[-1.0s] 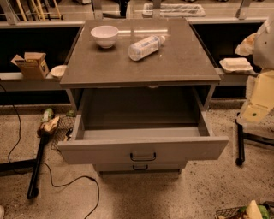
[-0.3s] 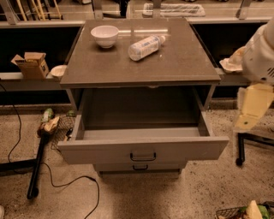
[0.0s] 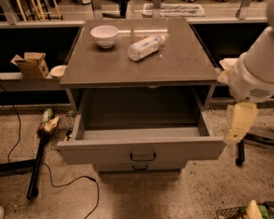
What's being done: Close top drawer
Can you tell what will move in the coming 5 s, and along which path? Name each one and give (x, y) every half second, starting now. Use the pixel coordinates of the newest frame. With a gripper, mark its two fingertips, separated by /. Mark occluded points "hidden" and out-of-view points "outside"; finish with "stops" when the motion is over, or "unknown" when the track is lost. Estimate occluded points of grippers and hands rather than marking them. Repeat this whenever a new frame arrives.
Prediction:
gray drawer with black handle: (142, 121) (142, 121) (142, 121) (142, 121) (142, 121) (142, 120) (142, 119) (142, 119) (142, 118) (141, 111) (141, 107)
robot gripper with yellow fingers: (218, 80)/(225, 142) (209, 108)/(215, 145) (205, 129)/(207, 137) (201, 137)/(203, 144) (197, 145)/(199, 151) (193, 151)/(195, 157) (191, 153)/(192, 159) (191, 153)/(192, 159) (188, 149)/(197, 169) (188, 135)/(203, 176) (182, 130)/(195, 165)

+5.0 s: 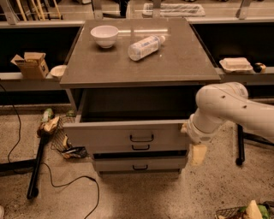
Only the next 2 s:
gray drawer with black handle: (141, 107) (141, 102) (140, 98) (140, 94) (140, 93)
robot gripper with yellow fingers: (182, 130)/(195, 165) (177, 128)/(182, 142) (176, 124)/(178, 128) (177, 113)/(184, 139) (180, 106)/(192, 149)

